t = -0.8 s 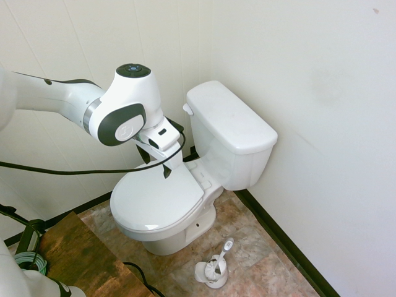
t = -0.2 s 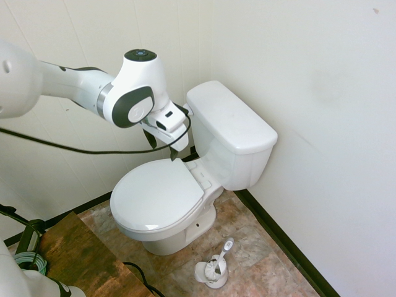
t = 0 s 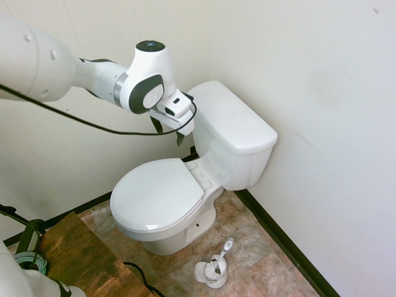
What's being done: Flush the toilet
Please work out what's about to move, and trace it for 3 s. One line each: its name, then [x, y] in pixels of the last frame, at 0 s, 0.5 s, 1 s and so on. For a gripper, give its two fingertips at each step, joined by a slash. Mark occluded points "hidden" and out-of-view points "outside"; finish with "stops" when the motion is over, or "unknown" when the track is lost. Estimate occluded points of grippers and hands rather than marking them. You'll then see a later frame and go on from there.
robot gripper: [161, 135]/[178, 146] [171, 124]/[187, 133] [171, 112]/[186, 118] [175, 108]/[184, 111] [180, 106]/[184, 108] [184, 107]/[186, 108] [184, 111]/[185, 112]

